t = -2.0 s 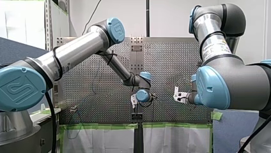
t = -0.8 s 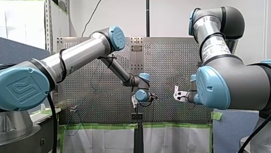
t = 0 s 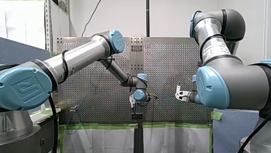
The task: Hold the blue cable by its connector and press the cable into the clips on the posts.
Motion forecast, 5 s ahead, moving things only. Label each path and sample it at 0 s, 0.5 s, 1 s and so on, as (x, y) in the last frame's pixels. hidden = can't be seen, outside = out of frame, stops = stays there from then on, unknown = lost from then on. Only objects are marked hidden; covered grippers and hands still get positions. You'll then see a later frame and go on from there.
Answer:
blue cable: (129, 95) (129, 94) (129, 93) (129, 91) (129, 91) (129, 87) (129, 85) stops
robot's left gripper: (148, 98) (146, 100) (148, 97) (147, 99) (150, 98) (155, 96) (156, 97) (156, 98) (156, 98) (155, 92) (153, 84)

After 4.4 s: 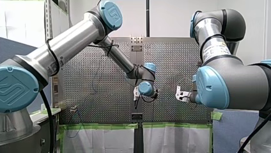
robot's left gripper: (156, 94) (153, 85) (150, 80) (147, 76) (142, 72) (136, 68) (131, 77) stops
robot's right gripper: (181, 97) (181, 97) (182, 98) (186, 98) (187, 92) (182, 81) (177, 70) stops

